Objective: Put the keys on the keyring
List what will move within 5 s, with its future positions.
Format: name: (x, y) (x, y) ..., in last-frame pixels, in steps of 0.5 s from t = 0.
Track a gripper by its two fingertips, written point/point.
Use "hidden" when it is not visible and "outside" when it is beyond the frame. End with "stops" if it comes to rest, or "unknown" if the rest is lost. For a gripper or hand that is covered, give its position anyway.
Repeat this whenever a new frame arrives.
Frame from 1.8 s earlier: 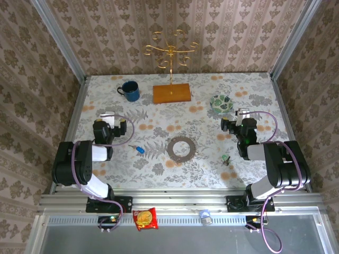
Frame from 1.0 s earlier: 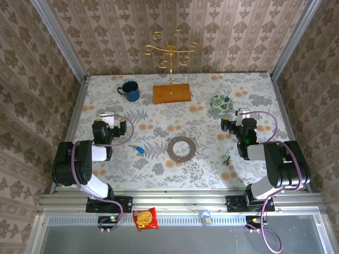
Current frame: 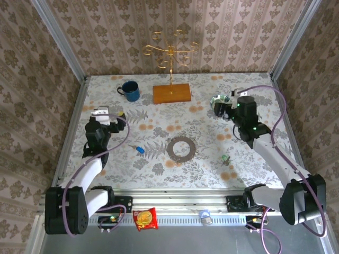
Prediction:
flat metal keyring disc: (181, 149) (181, 149) (181, 149) (181, 149) (181, 149) (181, 149) (181, 149) (181, 149) (182, 149) (184, 148) (194, 142)
robot's left gripper: (102, 113)/(121, 112) (126, 128)/(141, 128) (144, 141)/(157, 143) (159, 145)/(169, 152) (162, 144)/(171, 151) (162, 143)/(171, 150) (162, 142)/(171, 149) (162, 142)/(171, 148) (161, 143)/(171, 149) (160, 140)/(169, 146) (155, 129)/(164, 138)
robot's right gripper: (218, 104)/(234, 105) (193, 143)/(202, 143) (182, 157)/(188, 156) (193, 146)/(199, 147) (198, 154)/(201, 154) (198, 153)/(202, 156) (197, 152)/(200, 156) (195, 152)/(198, 155) (196, 154)/(197, 155) (198, 150)/(198, 150) (195, 134)/(195, 133)

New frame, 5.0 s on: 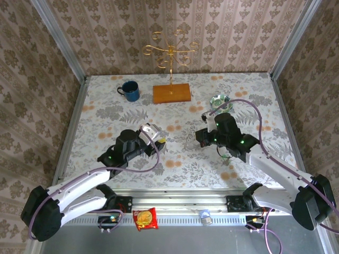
flat metal keyring disc: (194, 142) (188, 145) (183, 147) (181, 149) (181, 150) (181, 148) (181, 148) (180, 151) (177, 154) (176, 155) (174, 155)
robot's left gripper: (155, 129)/(164, 138) (165, 129)/(169, 138) (175, 134)/(176, 142) (177, 136)/(178, 145) (178, 143)/(178, 152) (179, 145)/(179, 152) (179, 151)/(179, 159) (171, 143)/(173, 151) (173, 144)/(174, 150) (174, 146)/(175, 150) (174, 149)/(174, 149)
robot's right gripper: (195, 134)/(196, 134) (186, 136)/(186, 136) (183, 142)/(183, 141) (181, 142)/(182, 141) (180, 141)/(180, 141) (180, 140)/(181, 140) (180, 140)/(180, 139) (179, 144)/(179, 143) (177, 147)/(177, 147) (175, 149)/(175, 148) (174, 151)/(175, 146)

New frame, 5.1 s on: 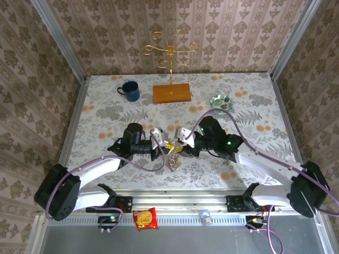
flat metal keyring disc: (173, 155) (175, 151) (170, 145) (168, 142) (167, 144) (166, 148) (165, 150) (164, 150) (165, 150) (166, 150) (169, 152)
robot's left gripper: (174, 147)/(174, 147) (173, 143)/(173, 144) (170, 133)/(170, 133) (165, 138)/(165, 138) (166, 142)/(166, 142) (166, 144)/(166, 144) (166, 144)/(166, 144) (166, 144)/(166, 144) (166, 144)/(166, 144) (156, 136)/(163, 128) (150, 128)/(156, 136)
robot's right gripper: (176, 150)/(177, 142) (178, 156)/(180, 150) (166, 156)/(167, 153) (167, 148)/(168, 146) (168, 148)/(169, 146) (168, 148)/(169, 145) (170, 148)/(172, 145) (167, 146)/(169, 143) (167, 145)/(167, 144) (168, 145)/(168, 145) (174, 146)/(174, 146)

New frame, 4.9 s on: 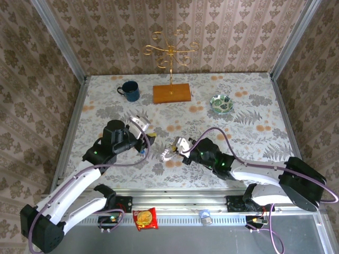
flat metal keyring disc: (168, 151) (171, 154) (173, 155) (174, 157) (175, 158) stops
robot's left gripper: (148, 127)/(155, 134) (167, 141)/(167, 150) (171, 146)/(171, 151) (172, 150)/(172, 150) (173, 150)/(173, 151) stops
robot's right gripper: (173, 146)/(173, 146) (176, 148)/(176, 148) (174, 150)/(174, 149) (175, 151)/(176, 147) (178, 154)/(179, 149) (177, 153)/(177, 150) (175, 152)/(175, 151) (175, 153)/(175, 153) (176, 152)/(176, 150) (177, 152)/(177, 152) (176, 153)/(176, 153)

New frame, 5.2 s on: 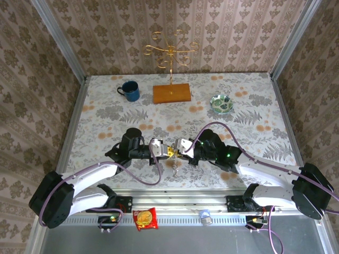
green-tagged key: hidden hidden (226, 160) hidden hidden hidden hidden hidden hidden (187, 148) (180, 150)
robot's right gripper: (176, 153)/(176, 153) (194, 139)/(199, 136) (228, 155)/(235, 158) (224, 161)/(231, 164) (227, 163)/(229, 164) (227, 162)/(229, 163) (228, 162)/(230, 163) (228, 162)/(229, 163) (220, 155)/(220, 155) (191, 148)/(191, 148) (183, 148)/(183, 148)

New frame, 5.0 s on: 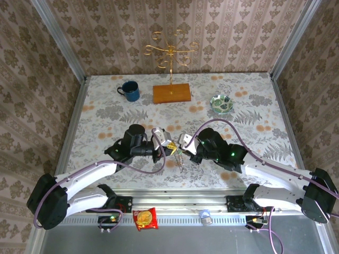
robot's left gripper: (176, 147)/(176, 148) (176, 148)/(176, 148) (176, 148)/(176, 148) (176, 148)/(176, 148) (176, 148)/(176, 148) (175, 149)/(176, 149) (176, 149)/(176, 149) (176, 149)/(176, 149) (177, 152)/(177, 152) (177, 151)/(177, 152) (176, 150)/(177, 155)
robot's right gripper: (182, 148)/(183, 148) (180, 147)/(180, 147) (181, 146)/(181, 145) (181, 146)/(181, 146) (181, 147)/(181, 146) (180, 149)/(180, 149) (180, 152)/(180, 151) (182, 157)/(183, 153) (182, 153)/(183, 150) stops

